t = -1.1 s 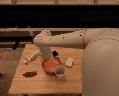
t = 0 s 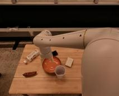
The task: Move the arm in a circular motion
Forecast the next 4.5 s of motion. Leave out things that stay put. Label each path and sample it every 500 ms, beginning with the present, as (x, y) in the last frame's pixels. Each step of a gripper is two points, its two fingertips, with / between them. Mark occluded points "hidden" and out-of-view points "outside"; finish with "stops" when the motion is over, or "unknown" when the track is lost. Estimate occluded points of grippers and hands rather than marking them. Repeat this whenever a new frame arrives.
robot's right gripper: (41, 63)/(53, 62) (41, 63)/(53, 62) (39, 65)/(51, 64) (47, 67)/(60, 68) (59, 57)/(71, 59) (59, 50)/(69, 51) (47, 48)/(57, 47) (34, 50)/(44, 48) (24, 60)/(35, 55) (28, 69)/(40, 64)

